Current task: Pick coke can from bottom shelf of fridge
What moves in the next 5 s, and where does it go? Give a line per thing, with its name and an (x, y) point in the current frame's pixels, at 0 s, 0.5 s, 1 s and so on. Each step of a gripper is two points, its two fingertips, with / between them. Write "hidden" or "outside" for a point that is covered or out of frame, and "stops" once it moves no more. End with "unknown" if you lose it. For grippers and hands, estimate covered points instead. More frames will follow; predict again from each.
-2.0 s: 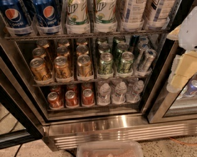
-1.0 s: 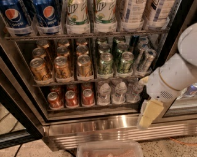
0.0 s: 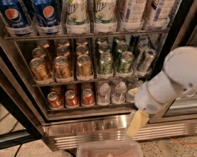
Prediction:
gripper with yellow fingers: (128, 137)/(128, 92) (112, 143)/(114, 101) (101, 147)/(104, 106) (99, 148)/(103, 107) (93, 153)/(100, 111) (82, 155)/(94, 114) (72, 150)/(91, 113) (72, 147)/(91, 111) (67, 147)/(88, 111) (60, 147)/(84, 111) (55, 143)/(82, 110)

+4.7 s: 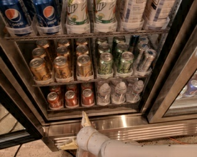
gripper with yellow fingers: (58, 147)/(83, 111) (54, 142)/(83, 110) (51, 136)/(84, 110) (54, 134)/(86, 109) (55, 131)/(86, 108) (57, 124)/(84, 106) (56, 120)/(81, 103) (56, 118)/(81, 103) (58, 116)/(79, 103) (60, 113)/(78, 103) (61, 110)/(77, 102)

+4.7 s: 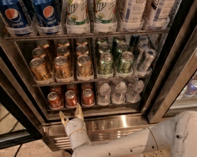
gripper with yellow fingers: (60, 112)/(78, 103) (61, 110)/(77, 102) (62, 108)/(77, 100) (62, 106)/(78, 99) (62, 104)/(78, 97) (63, 102)/(78, 96) (63, 101)/(78, 95) (64, 99)/(79, 94) stops

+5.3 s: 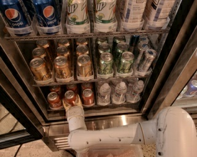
red coke can: (71, 98) (72, 97) (72, 96) (78, 95) (79, 95) (81, 94) (81, 94) (79, 104) (76, 113) (79, 112) (86, 108)
red coke can: (88, 97) (88, 97) (88, 97) (91, 97) (91, 96) (92, 94) (92, 94) (91, 96) (91, 98) stops
red coke can: (72, 90) (72, 90) (72, 91) (71, 97) (69, 98) (71, 98) stops
gripper with yellow fingers: (63, 99)/(78, 95) (64, 97)/(78, 93) (64, 96)/(79, 92) (70, 98)/(85, 92) (71, 98)/(86, 91) (74, 98)/(88, 91) (73, 98)/(87, 91) (71, 108)/(85, 100) (68, 118)/(83, 109) (70, 117)/(85, 108) (77, 112)/(92, 105)

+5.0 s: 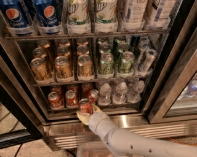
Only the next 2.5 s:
red coke can: (86, 108) (94, 103) (96, 102) (95, 103) (93, 107) (89, 113)
gripper with yellow fingers: (77, 112)/(92, 105) (86, 107)/(100, 100) (88, 107)/(102, 99) (87, 108)/(101, 99) (85, 112)/(97, 103) (82, 118)/(93, 108)

